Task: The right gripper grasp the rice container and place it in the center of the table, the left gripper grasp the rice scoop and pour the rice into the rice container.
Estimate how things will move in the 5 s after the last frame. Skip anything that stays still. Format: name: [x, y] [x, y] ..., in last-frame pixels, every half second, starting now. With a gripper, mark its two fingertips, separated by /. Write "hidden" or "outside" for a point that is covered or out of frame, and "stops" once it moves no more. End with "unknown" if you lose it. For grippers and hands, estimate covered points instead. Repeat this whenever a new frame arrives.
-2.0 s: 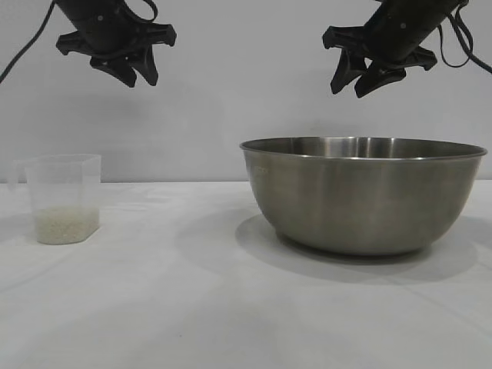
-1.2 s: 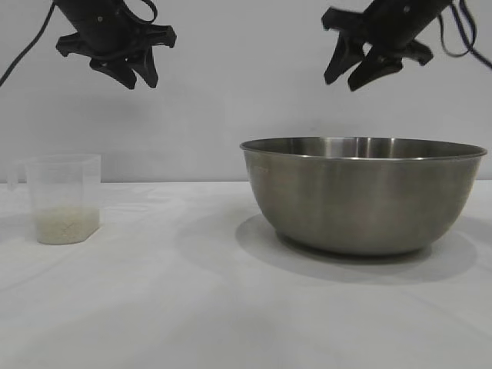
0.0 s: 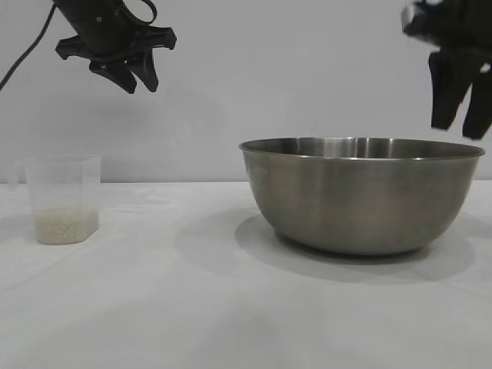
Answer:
stainless steel bowl: [363, 195] [369, 196] [353, 198] [304, 203] [287, 205] stops
right gripper: [440, 128]/[472, 138] [455, 172]/[472, 174] [439, 178]/[452, 179] [390, 179]/[400, 178] [362, 167]/[396, 160] [368, 105]/[408, 107] [410, 68]/[455, 71] outside outside outside outside

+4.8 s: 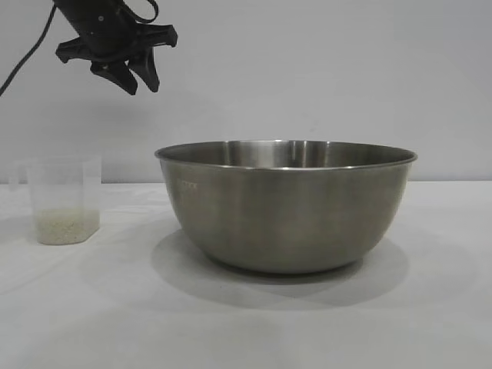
clear plastic measuring cup: [63, 199] [63, 199] [63, 199] [63, 199] [63, 199] [63, 199] [63, 199] [66, 199] [75, 200] [84, 185] [125, 132]
left gripper: [133, 94]/[155, 91] [126, 80]/[148, 78] [79, 61]/[105, 61] [28, 47]/[58, 48] outside outside [17, 176]/[20, 178] [28, 177]/[31, 180] [48, 179]/[52, 182] [66, 164]/[71, 166] [108, 103]/[114, 104]

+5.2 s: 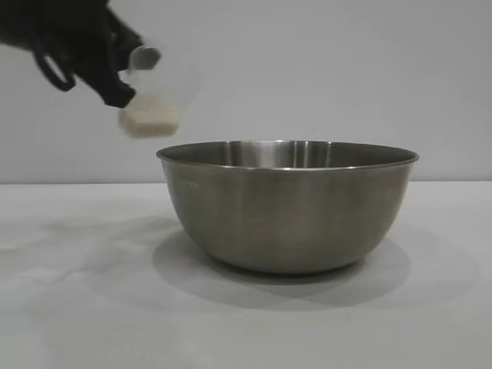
clear plastic measuring cup: [158, 94] [245, 78] [255, 75] [265, 71] [233, 71] [166, 71] [106, 79] [89, 133] [79, 182] [82, 201] [82, 201]
left gripper: [138, 58]/[145, 59] [248, 36]/[261, 30] [266, 32]/[283, 31] [284, 27]/[306, 32] [241, 33]/[266, 33] [152, 45]/[183, 34] [70, 63]/[104, 44] [50, 114]/[83, 104] [39, 164]/[69, 160] [22, 181]/[32, 183] [12, 112]/[20, 103]

